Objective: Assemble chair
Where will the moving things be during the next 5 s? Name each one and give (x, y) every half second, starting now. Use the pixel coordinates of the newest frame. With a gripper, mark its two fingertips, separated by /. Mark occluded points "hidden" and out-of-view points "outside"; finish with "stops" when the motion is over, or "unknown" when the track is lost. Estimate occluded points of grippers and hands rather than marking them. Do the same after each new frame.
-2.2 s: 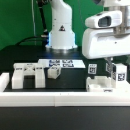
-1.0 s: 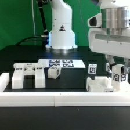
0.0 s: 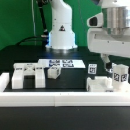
gripper: (111, 69)/outside (110, 71)/outside (111, 72)/outside (113, 73)/outside (116, 72)/(127, 71) (115, 71)/(126, 72) (116, 71)/(125, 73) (118, 71)/(125, 73) (112, 70)/outside (110, 72)/outside (110, 73)/outside

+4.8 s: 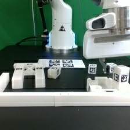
white tagged chair leg: (121, 78) (121, 78) (120, 78) (115, 78) (112, 78) stops
white chair seat: (107, 87) (107, 87) (106, 87) (102, 86) (99, 86) stops
gripper: (110, 73)/outside (112, 73)/(129, 71) (115, 73)/(126, 72) (110, 72)/(121, 73) (102, 70)/(125, 71) (93, 59)/(117, 59) (93, 59)/(117, 60) (60, 58)/(81, 58) (59, 59)/(80, 59) (37, 61)/(56, 62) (39, 61)/(57, 62)

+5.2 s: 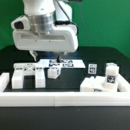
white chair backrest: (29, 74) (29, 74) (29, 74) (29, 74) (29, 74) (29, 74) (30, 75) (31, 75) (32, 75) (33, 75) (29, 74)
gripper: (40, 61)/(58, 62) (41, 61)/(59, 62) (44, 65)/(61, 65) (46, 66)/(63, 67) (46, 68)/(63, 69) (46, 68)/(63, 69) (47, 68)/(64, 69) (47, 68)/(64, 69) (50, 67)/(68, 69) (49, 68)/(67, 70) (46, 68)/(63, 70)

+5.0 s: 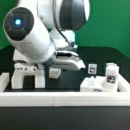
white tagged chair leg: (55, 72) (55, 72) (55, 72) (55, 72) (55, 72) (57, 71) (60, 63) (62, 55) (66, 55) (71, 55) (79, 58)
white chair backrest: (29, 74) (26, 74) (25, 74) stops
gripper: (46, 68)/(63, 70) (43, 68)/(60, 69) (46, 68)/(64, 69) (47, 72)/(65, 73) (50, 72)/(64, 73) (53, 73)/(61, 73) (55, 64)/(64, 65) (57, 56)/(66, 57) (61, 54)/(70, 55) (64, 53)/(74, 54) (78, 52)/(88, 52)

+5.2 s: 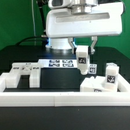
white tagged chair leg: (83, 59) (90, 62) (88, 64) (86, 67) (88, 67) (88, 69) (89, 70) (89, 70) (89, 72) (89, 73) (88, 73)
gripper: (78, 54)/(89, 54) (86, 57)/(96, 56) (80, 61)/(91, 61) (82, 60)/(92, 60) (83, 61)/(94, 61) (83, 63)/(94, 63) (84, 64)/(95, 64) (84, 62)/(95, 62) (83, 63)/(94, 63) (84, 66)/(95, 66) (84, 68)/(95, 68)

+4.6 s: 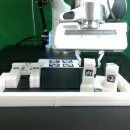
white tagged chair leg: (111, 78) (111, 76) (109, 76) stops
white chair seat: (99, 86) (97, 86) (95, 86) stops
white tagged chair leg: (89, 73) (88, 74) (88, 75) stops
gripper: (84, 67)/(95, 67) (84, 68)/(94, 68) (83, 69)/(94, 69) (76, 69)/(100, 70) (73, 64)/(98, 65) (73, 63)/(98, 64) (73, 63)/(98, 64) (74, 64)/(99, 65) (74, 65)/(98, 65) (75, 66)/(100, 65) (74, 67)/(99, 67)

